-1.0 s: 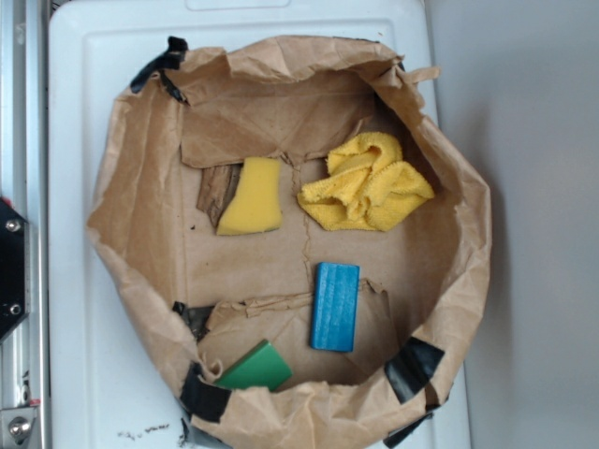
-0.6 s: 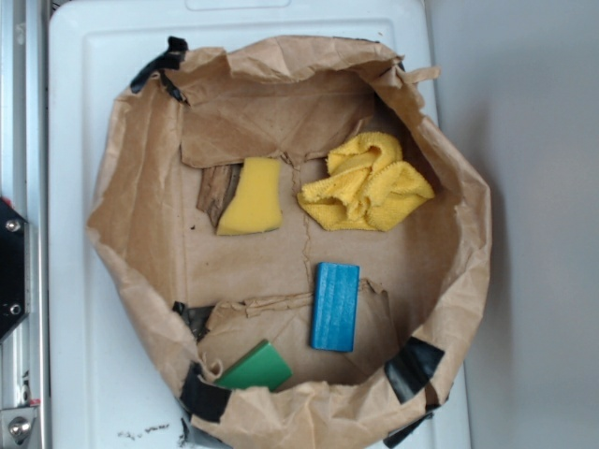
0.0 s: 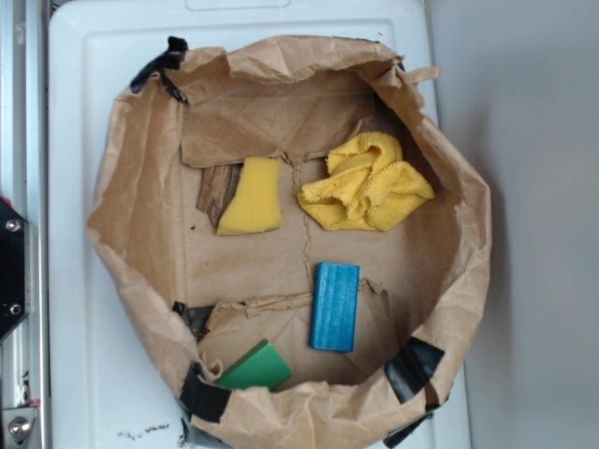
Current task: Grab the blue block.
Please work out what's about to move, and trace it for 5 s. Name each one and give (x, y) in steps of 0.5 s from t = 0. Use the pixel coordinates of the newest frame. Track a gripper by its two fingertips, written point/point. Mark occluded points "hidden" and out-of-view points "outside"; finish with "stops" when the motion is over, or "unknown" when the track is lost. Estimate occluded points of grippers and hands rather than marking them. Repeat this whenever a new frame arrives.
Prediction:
robot gripper: outside outside outside outside outside (188, 403)/(192, 247) (214, 386)/(192, 221) (302, 365)/(259, 224) (223, 327)/(164, 215) (279, 308)/(218, 203) (375, 302)/(333, 209)

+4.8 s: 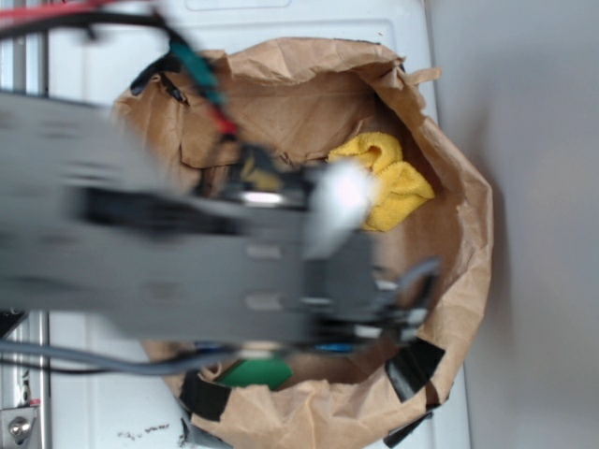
robot gripper: (384, 304)/(342, 210) (362, 298)/(320, 208) (352, 302)/(310, 217) (349, 316)/(307, 240) (339, 329)/(295, 257) (340, 327)/(296, 256) (341, 324)/(297, 255) (370, 316)/(327, 250) (407, 326)/(368, 257) (409, 332)/(373, 264) (388, 332)/(356, 267)

